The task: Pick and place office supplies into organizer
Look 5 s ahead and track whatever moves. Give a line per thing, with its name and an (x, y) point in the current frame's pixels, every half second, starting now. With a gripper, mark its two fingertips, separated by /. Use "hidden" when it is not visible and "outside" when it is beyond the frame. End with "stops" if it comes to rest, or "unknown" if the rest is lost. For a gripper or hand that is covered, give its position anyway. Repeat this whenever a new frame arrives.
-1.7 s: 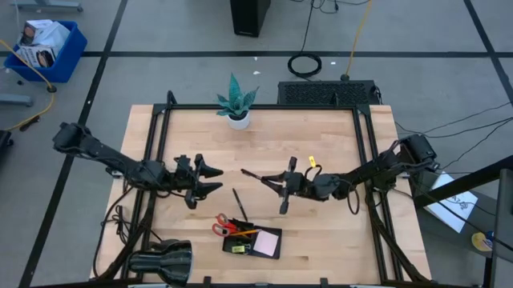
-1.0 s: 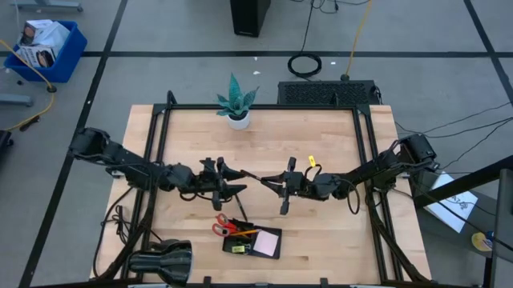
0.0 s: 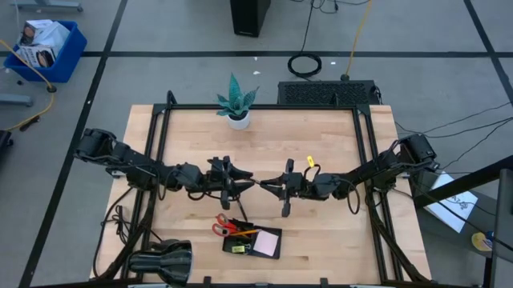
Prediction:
dark pen with silver band: (256, 181) (256, 188) (256, 196) (253, 204) (245, 213) (237, 222) (237, 228) (237, 231) stops
robot's left gripper: (254, 175)/(254, 183) (254, 178)/(254, 180) (254, 184)/(253, 186) (251, 199)/(251, 201) (238, 215)/(238, 217) (232, 217)/(232, 219) (231, 226)/(231, 227) (235, 223)/(233, 226) (237, 221)/(236, 224) (238, 215)/(236, 222) (241, 214)/(236, 230)
robot's right gripper: (261, 183)/(261, 182) (260, 185)/(261, 183) (260, 190)/(261, 184) (273, 199)/(273, 193) (276, 197)/(276, 191) (275, 196)/(275, 190) (275, 195)/(275, 190) (275, 196)/(275, 190) (280, 189)/(280, 184) stops

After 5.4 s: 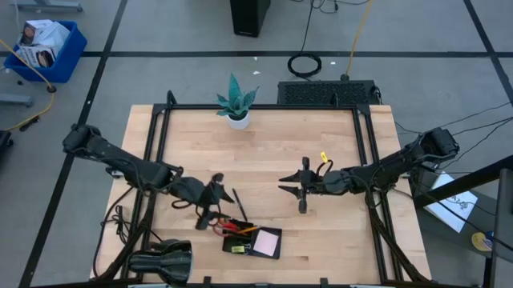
robot's left gripper: (235, 204)/(231, 218) (219, 167)/(221, 177) (225, 176)/(225, 183) (227, 169)/(227, 176) (229, 167)/(230, 174) (238, 177)/(236, 184) (236, 192)/(231, 197) (239, 189)/(235, 194) (243, 188)/(236, 197) (245, 188)/(239, 197) (239, 191)/(234, 200)
robot's right gripper: (278, 185)/(279, 180) (279, 183)/(280, 178) (286, 185)/(287, 181) (304, 186)/(303, 181) stops

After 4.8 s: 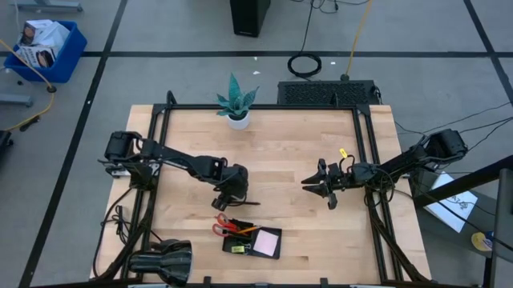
black pen: (244, 202) (244, 202) (244, 202) (244, 202) (247, 199) (258, 192) (266, 193) (270, 199) (275, 205) (276, 205) (273, 209)
robot's left gripper: (240, 190)/(235, 199) (238, 194)/(234, 203) (237, 195)/(233, 204) (239, 196)/(236, 203) (242, 197)/(242, 198) (252, 190)/(252, 192) (266, 189)/(266, 191) (268, 191)/(268, 193) (270, 203)/(270, 205) (271, 204)/(271, 206) (269, 208)/(268, 210)
robot's right gripper: (304, 188)/(303, 184) (304, 188)/(303, 184) (304, 188)/(303, 184) (304, 188)/(303, 184) (304, 188)/(303, 184) (304, 188)/(303, 184) (304, 188)/(303, 184) (304, 188)/(303, 184) (303, 185)/(303, 181) (302, 181)/(301, 178) (296, 196)/(296, 194)

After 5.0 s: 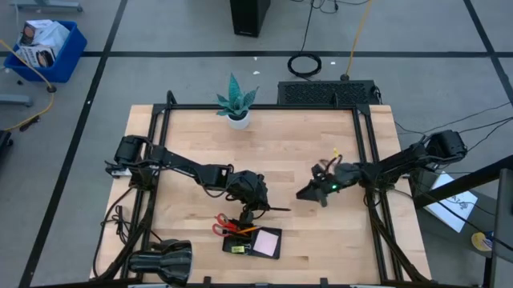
black pen: (273, 209) (272, 211) (272, 211) (272, 212) (271, 215) (270, 217) (270, 215) (270, 214) (270, 214) (267, 209) (261, 200)
robot's left gripper: (269, 208)/(268, 210) (267, 210)/(267, 212) (267, 210)/(267, 212) (266, 210)/(266, 212) (266, 212)/(266, 214) (264, 217)/(264, 218) (265, 216)/(265, 217) (265, 214)/(265, 215) (265, 214)/(265, 215) (264, 210)/(263, 214) (261, 187)/(260, 197)
robot's right gripper: (296, 196)/(296, 194) (289, 197)/(289, 193) (283, 208)/(282, 204) (280, 216)/(279, 213) (282, 218)/(283, 214) (280, 217)/(280, 214) (280, 217)/(280, 214) (279, 216)/(280, 213) (280, 216)/(280, 215) (279, 213)/(279, 213) (276, 207)/(276, 206)

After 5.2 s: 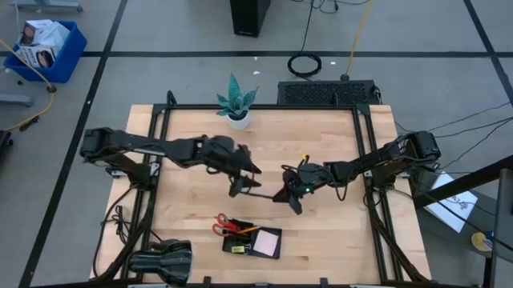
black pen: (258, 195) (254, 183) (252, 181) (253, 178) (253, 178) (253, 179) (255, 178) (255, 184) (247, 201) (238, 215) (245, 214)
robot's left gripper: (261, 175)/(261, 186) (242, 168)/(239, 180) (226, 174)/(221, 187) (236, 166)/(234, 178) (252, 168)/(250, 181) (254, 170)/(252, 182) (253, 175)/(253, 177) (253, 179)/(252, 182) (252, 190)/(251, 193) (249, 205)/(248, 205) (248, 207)/(247, 209)
robot's right gripper: (272, 201)/(272, 199) (265, 186)/(265, 185) (263, 186)/(263, 184) (264, 186)/(263, 184) (263, 184)/(263, 183) (263, 184)/(263, 183) (263, 183)/(263, 181) (264, 190)/(263, 186) (272, 205)/(268, 199) (278, 198)/(275, 192) (277, 186)/(275, 180)

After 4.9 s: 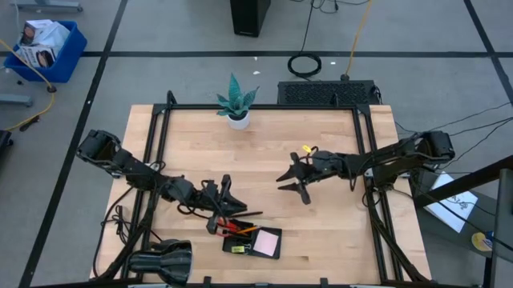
black pen: (245, 214) (245, 214) (245, 214) (245, 214) (245, 214) (243, 209) (239, 195) (238, 181) (246, 173) stops
robot's left gripper: (248, 207)/(247, 209) (245, 205)/(244, 208) (240, 203)/(240, 205) (241, 203)/(240, 205) (241, 203)/(240, 206) (241, 199)/(241, 201) (244, 173)/(245, 178) (238, 158)/(242, 171) (230, 162)/(233, 176) (236, 167)/(239, 179) (238, 168)/(240, 177)
robot's right gripper: (277, 187)/(276, 181) (271, 202)/(269, 196) (261, 213)/(258, 201) (259, 216)/(257, 205) (255, 217)/(253, 208) (252, 207)/(252, 206) (248, 196)/(248, 195) (245, 182)/(245, 180) (256, 176)/(256, 174) stops

